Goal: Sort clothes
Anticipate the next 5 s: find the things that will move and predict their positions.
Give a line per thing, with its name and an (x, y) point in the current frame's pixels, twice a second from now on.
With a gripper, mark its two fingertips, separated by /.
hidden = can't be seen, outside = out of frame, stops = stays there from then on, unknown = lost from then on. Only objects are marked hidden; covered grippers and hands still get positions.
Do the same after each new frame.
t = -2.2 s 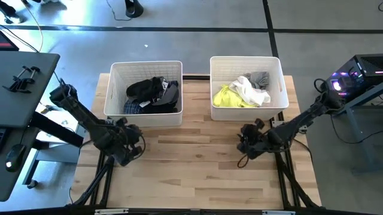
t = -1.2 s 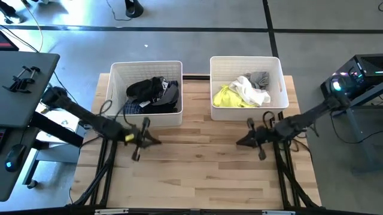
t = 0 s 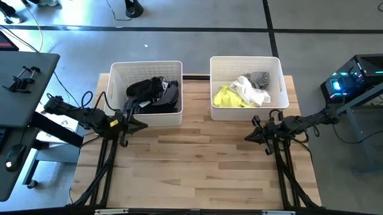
robot's left gripper: (148, 126)/(148, 126) (148, 126)/(148, 126) (151, 137)/(151, 137) (136, 168)/(136, 168) (154, 158)/(154, 158) (157, 139)/(157, 139) (153, 135)/(153, 135) (149, 131)/(149, 131) (150, 131)/(150, 131) (149, 132)/(149, 132) (150, 128)/(150, 128)
robot's right gripper: (244, 139)/(244, 139) (241, 129)/(241, 129) stops

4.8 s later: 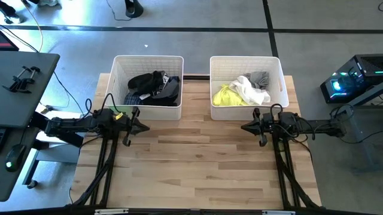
robot's left gripper: (150, 129)/(150, 129) (150, 128)/(150, 128) (150, 128)/(150, 128) (150, 128)/(150, 128) (150, 128)/(150, 128) (150, 128)/(150, 128) (150, 128)/(150, 128) (150, 128)/(150, 128) (113, 162)/(113, 162) (119, 155)/(119, 155) (139, 135)/(138, 136)

